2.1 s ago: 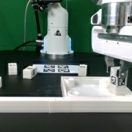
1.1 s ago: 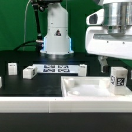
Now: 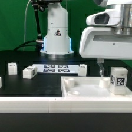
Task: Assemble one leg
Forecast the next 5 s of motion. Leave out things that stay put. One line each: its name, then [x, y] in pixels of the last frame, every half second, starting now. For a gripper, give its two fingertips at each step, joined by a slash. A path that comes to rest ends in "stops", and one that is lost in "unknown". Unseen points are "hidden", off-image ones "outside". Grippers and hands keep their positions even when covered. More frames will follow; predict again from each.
gripper: [106, 76]/[131, 77] [113, 77]/[124, 77] [113, 76]/[125, 78] [116, 76]/[125, 79] [118, 76]/[122, 79] [113, 74]/[126, 80] [109, 74]/[131, 80] [107, 75]/outside [107, 76]/outside [114, 76]/[126, 77] [113, 76]/[125, 77]

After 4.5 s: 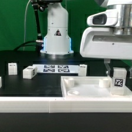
gripper: [114, 76]/[126, 77] [113, 76]/[125, 77] [114, 76]/[123, 78] [116, 76]/[121, 78] [117, 75]/[119, 79] [115, 74]/[123, 80] [111, 74]/[131, 80] [108, 75]/outside [107, 76]/[131, 78] [113, 76]/[125, 77] [113, 76]/[125, 78]

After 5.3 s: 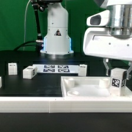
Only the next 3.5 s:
gripper: [112, 76]/[126, 79] [107, 75]/[131, 80] [109, 75]/[129, 79] [113, 76]/[124, 78] [113, 76]/[123, 78] [117, 76]/[121, 78] [117, 75]/[118, 78] [118, 75]/[118, 79]

